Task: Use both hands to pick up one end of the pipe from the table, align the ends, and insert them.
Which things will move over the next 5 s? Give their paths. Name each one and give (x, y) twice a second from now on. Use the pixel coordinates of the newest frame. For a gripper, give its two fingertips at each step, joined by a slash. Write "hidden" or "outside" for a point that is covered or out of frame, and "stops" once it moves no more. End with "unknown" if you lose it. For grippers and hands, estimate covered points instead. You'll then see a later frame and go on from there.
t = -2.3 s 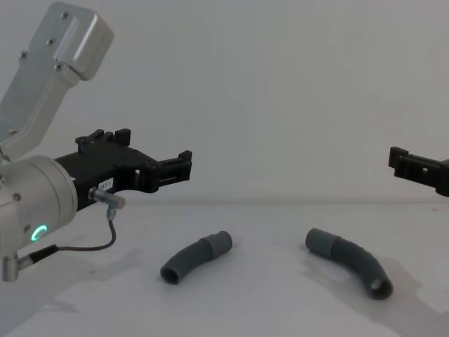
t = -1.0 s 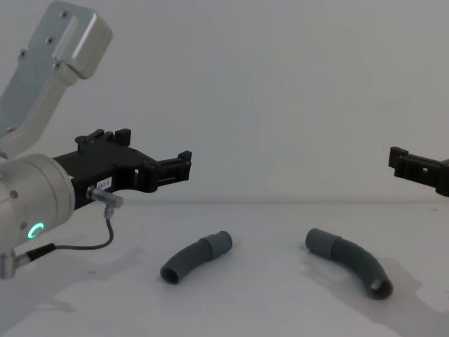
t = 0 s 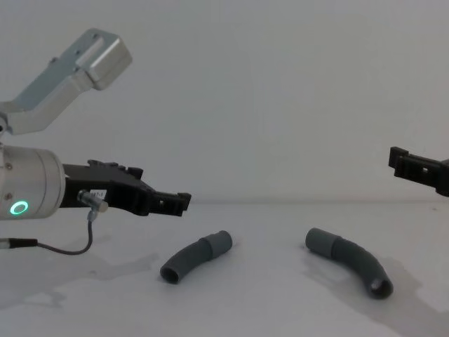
gray hose with white connector: (199, 255) (199, 255) (199, 255) (199, 255) (199, 255) (198, 254) (197, 254) (194, 251) (189, 248) stops
left gripper: (186, 204)/(137, 176) (196, 223)/(149, 193) (205, 230)/(159, 201) (212, 237)/(166, 210) (217, 242)/(173, 216) (218, 245)/(174, 219) (218, 248)/(175, 222) (213, 246)/(179, 225) (208, 244)/(184, 227) stops

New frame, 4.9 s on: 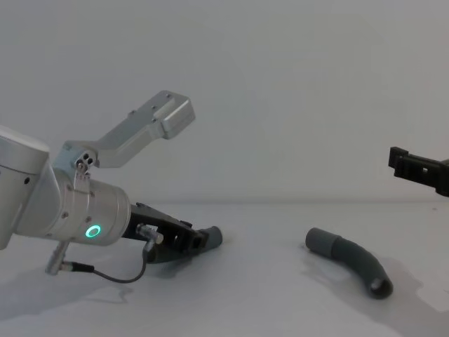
gray hose with white connector: (186, 246) (191, 249) (194, 251) stops
left gripper: (203, 242)/(188, 229) (213, 246)/(182, 226) (219, 247)/(182, 224) (225, 249)/(183, 223) (232, 254)/(190, 230) (228, 257)/(194, 237) (221, 255)/(203, 242) stops
right gripper: (394, 161)/(448, 146) (394, 161)/(448, 146) (394, 161)/(448, 146) (394, 161)/(448, 146) (394, 161)/(448, 146) (394, 161)/(448, 146) (394, 161)/(448, 146) (388, 159)/(445, 144) (362, 156)/(422, 140) (343, 176)/(397, 161) (324, 197)/(372, 183)

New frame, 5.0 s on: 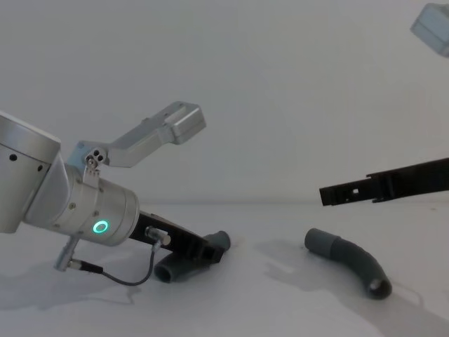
gray hose with white connector: (194, 254) (194, 254) (194, 254) (194, 254) (194, 254) (194, 254) (194, 254) (194, 254) (200, 249) (197, 233) (191, 216)
gray hose with socket cuff: (349, 259) (349, 259) (349, 259) (349, 259) (349, 259) (348, 260) (344, 263) (344, 265) (342, 246) (347, 231) (353, 218)
left gripper: (220, 255)/(203, 243) (220, 255)/(203, 243) (220, 255)/(203, 243) (220, 255)/(203, 243) (220, 255)/(203, 243) (220, 255)/(203, 243) (220, 255)/(203, 243) (220, 255)/(203, 243) (224, 248)/(208, 236) (219, 234)/(205, 220) (212, 219)/(200, 203)
right gripper: (324, 197)/(372, 183) (323, 218)/(367, 203) (323, 240)/(364, 224) (323, 253)/(362, 237) (322, 265)/(360, 248) (326, 269)/(358, 253) (337, 268)/(354, 256) (341, 268)/(353, 256) (339, 250)/(353, 239) (345, 236)/(357, 223) (352, 224)/(362, 208)

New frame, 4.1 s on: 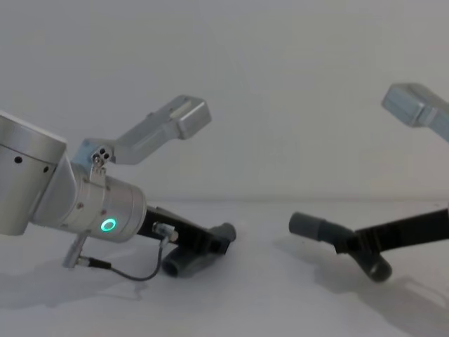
gray hose with white connector: (201, 247) (195, 230) (190, 213) (184, 196) (180, 201) (181, 204) (182, 203) (183, 201) (181, 200) (178, 200) (176, 197)
gray hose with socket cuff: (342, 242) (348, 228) (354, 215) (361, 202) (365, 202) (359, 201) (352, 203) (346, 204) (339, 203) (330, 200) (320, 198)
left gripper: (225, 246)/(209, 234) (218, 231)/(204, 217) (211, 216)/(199, 199) (203, 201)/(194, 182) (198, 210)/(193, 188) (198, 216)/(195, 191) (199, 214)/(196, 189) (200, 212)/(197, 187) (198, 212)/(195, 187) (195, 211)/(193, 187) (193, 209)/(191, 185)
right gripper: (339, 246)/(353, 235) (346, 234)/(358, 220) (354, 222)/(363, 205) (361, 210)/(368, 190) (366, 209)/(372, 187) (360, 209)/(367, 187) (353, 210)/(360, 189) (346, 212)/(353, 191) (338, 211)/(346, 190) (330, 207)/(338, 188) (320, 205)/(328, 185)

